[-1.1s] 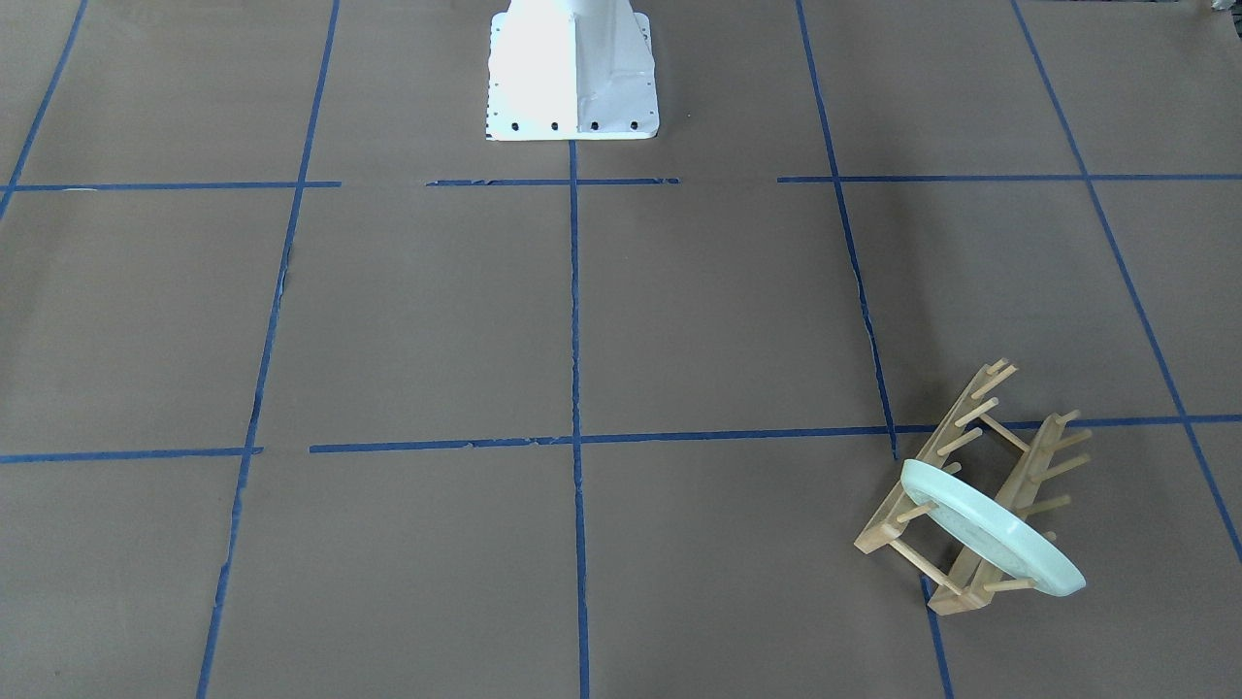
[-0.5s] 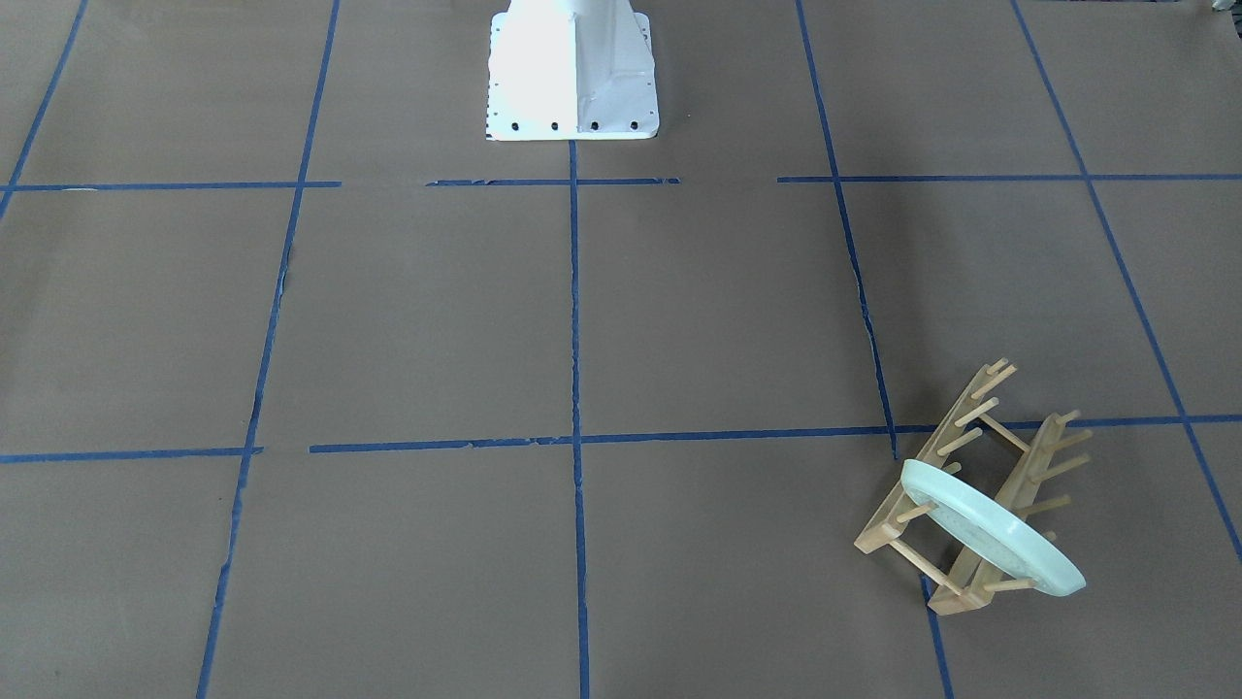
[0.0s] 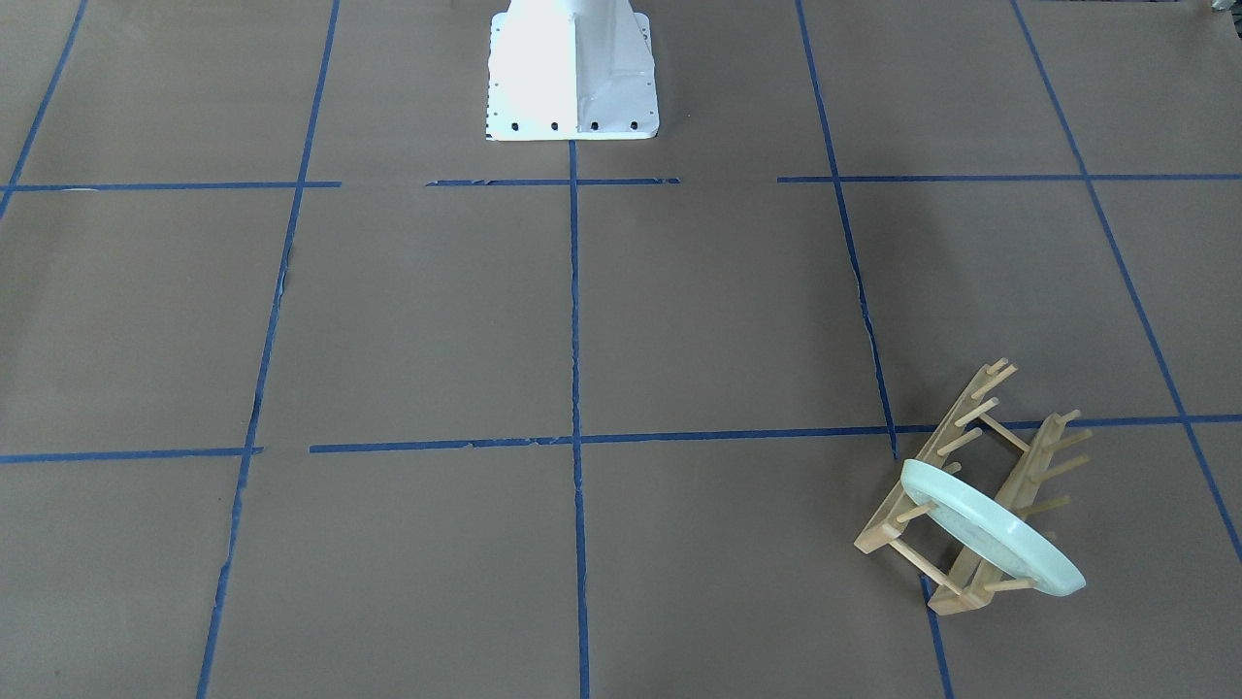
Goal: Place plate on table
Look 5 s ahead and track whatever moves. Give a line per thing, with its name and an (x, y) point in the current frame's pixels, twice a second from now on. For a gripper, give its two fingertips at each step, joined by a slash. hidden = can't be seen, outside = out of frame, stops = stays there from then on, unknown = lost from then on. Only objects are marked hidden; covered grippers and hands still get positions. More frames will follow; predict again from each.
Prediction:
pale green plate: (990, 528) (990, 528) (990, 528) (990, 528) (990, 528) (990, 528) (995, 524) (1013, 512) (1031, 500) (975, 473) (808, 395)
wooden dish rack: (974, 489) (974, 489) (974, 489) (974, 489) (974, 489) (974, 489) (978, 491) (990, 495) (1002, 499) stops
robot's left gripper: outside outside outside (1230, 406)/(1205, 419) (1149, 486)/(1151, 518) (1080, 528)/(1077, 564) (1045, 543)/(1040, 573) (1037, 556)/(1036, 559) (1059, 529)/(1059, 531) (1017, 499)/(1018, 501) (792, 438)/(791, 440)

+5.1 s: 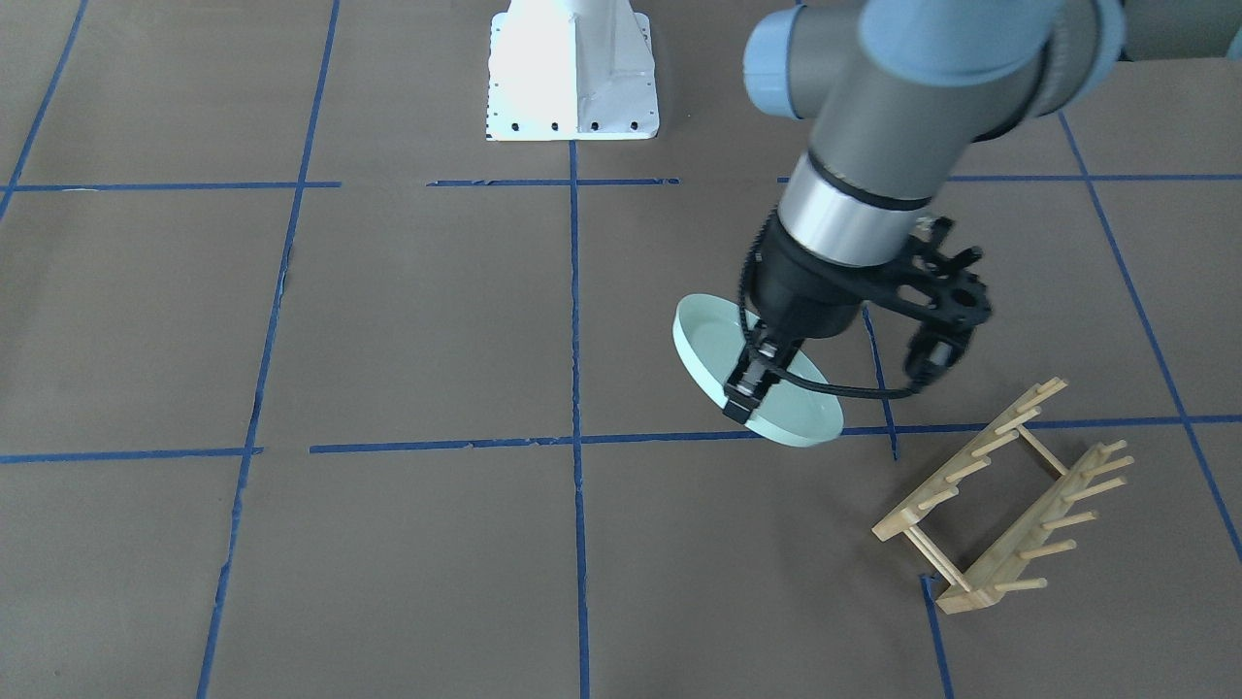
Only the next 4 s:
pale green plate: (757, 371) (745, 312) (736, 276) stops
robot's left gripper: (739, 413)/(738, 415) (692, 344)/(691, 345) (690, 319)/(688, 321) (704, 305)/(670, 336) (869, 301)/(794, 337) outside outside outside outside

